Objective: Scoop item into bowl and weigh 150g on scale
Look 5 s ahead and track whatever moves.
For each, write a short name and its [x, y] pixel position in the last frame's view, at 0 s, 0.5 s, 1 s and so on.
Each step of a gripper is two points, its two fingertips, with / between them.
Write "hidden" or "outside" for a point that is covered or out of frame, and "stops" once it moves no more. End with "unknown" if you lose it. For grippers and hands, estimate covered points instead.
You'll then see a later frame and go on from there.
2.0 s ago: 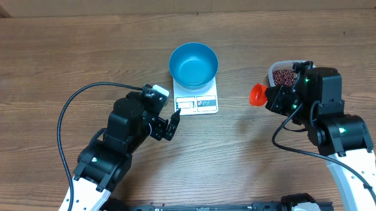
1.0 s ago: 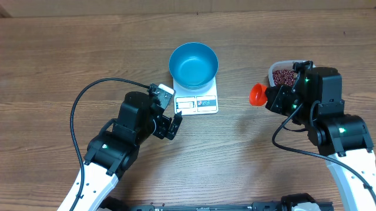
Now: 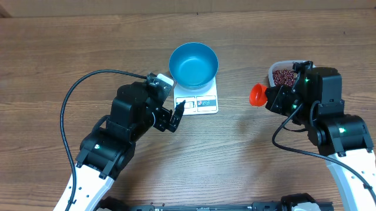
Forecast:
red measuring scoop: [260, 95] [260, 95] [260, 95] [262, 97] [271, 94] [284, 79] [307, 77] [309, 75] [310, 72] [311, 71] [308, 73]
robot's right gripper: [269, 92]/[269, 92] [269, 92]/[269, 92] [269, 92]/[269, 92] [269, 94]/[269, 94] [276, 95]/[276, 95] [289, 81]/[289, 81] [313, 76]/[313, 76] [315, 73]/[315, 73] [316, 68]/[316, 68] [317, 67]/[317, 67] [315, 69]/[315, 69]

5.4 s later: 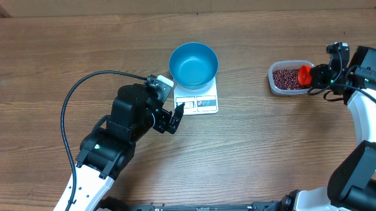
red measuring scoop: [306, 75] [303, 77] [301, 78] [296, 79] [294, 79] [291, 80] [290, 80] [291, 79] [293, 78] [296, 77] [298, 76]
robot's right gripper: [312, 72]/[312, 72] [309, 74]/[309, 74] [302, 78]/[302, 78] [298, 80]/[298, 80] [295, 81]/[295, 81] [292, 81]/[292, 81] [292, 81]/[292, 81] [294, 81]/[294, 81] [297, 81]/[297, 81] [296, 80]/[296, 80] [309, 80]/[309, 80]

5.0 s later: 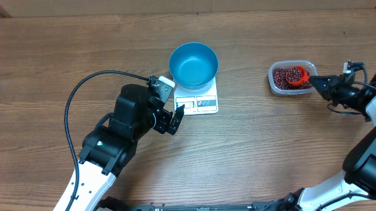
red measuring scoop: [298, 76] [296, 73] [290, 70] [274, 68] [253, 67] [238, 66] [223, 66] [210, 66] [207, 64] [206, 62] [206, 60]
robot's right gripper: [309, 79]/[309, 79] [308, 78]/[308, 78] [307, 76]/[307, 76] [279, 74]/[279, 74] [261, 72]/[261, 72] [252, 67]/[252, 67] [238, 66]/[238, 66] [224, 65]/[224, 65] [220, 64]/[220, 64] stops

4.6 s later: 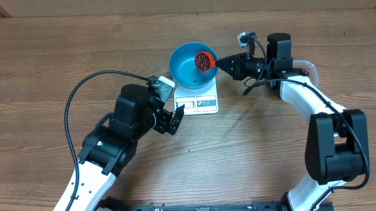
red measuring scoop: [206, 62] [206, 59] [206, 54] [205, 49] [212, 43] [226, 34] [255, 45] [281, 62] [297, 78] hidden hidden
robot's right gripper: [218, 63]/[218, 63] [218, 62]/[218, 62] [218, 53]/[218, 53] [218, 51]/[218, 51] [228, 49]/[228, 49] [243, 37]/[243, 37] [265, 50]/[265, 50] [293, 67]/[293, 67] [306, 80]/[306, 80] [311, 70]/[311, 70] [316, 71]/[316, 71]

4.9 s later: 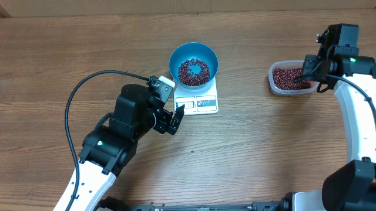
red measuring scoop: hidden [308, 83] [300, 84] [296, 83] [291, 83] [287, 82] [286, 80] stops
robot's right gripper: [314, 71]/[314, 71] [308, 76]/[308, 76] [300, 78]/[300, 78] [295, 77]/[295, 77] [291, 79]/[291, 79] [284, 79]/[284, 79] [282, 78]/[282, 78] [290, 77]/[290, 77] [292, 77]/[292, 77] [288, 77]/[288, 77] [293, 78]/[293, 78]

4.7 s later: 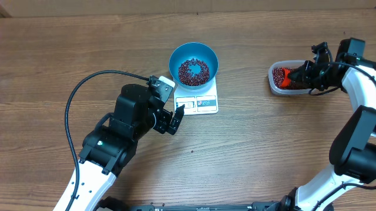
red measuring scoop: [286, 77] [288, 78] [290, 79] [290, 76] [289, 70] [287, 64] [271, 62] [246, 61] [222, 58] [206, 56] [197, 53]
robot's right gripper: [290, 77]/[290, 77] [294, 79]/[294, 79] [300, 81]/[300, 81] [308, 80]/[308, 80] [306, 77]/[306, 77] [303, 69]/[303, 69] [288, 64]/[288, 64] [261, 64]/[261, 64] [238, 58]/[238, 58] [220, 57]/[220, 57] [210, 53]/[210, 53]

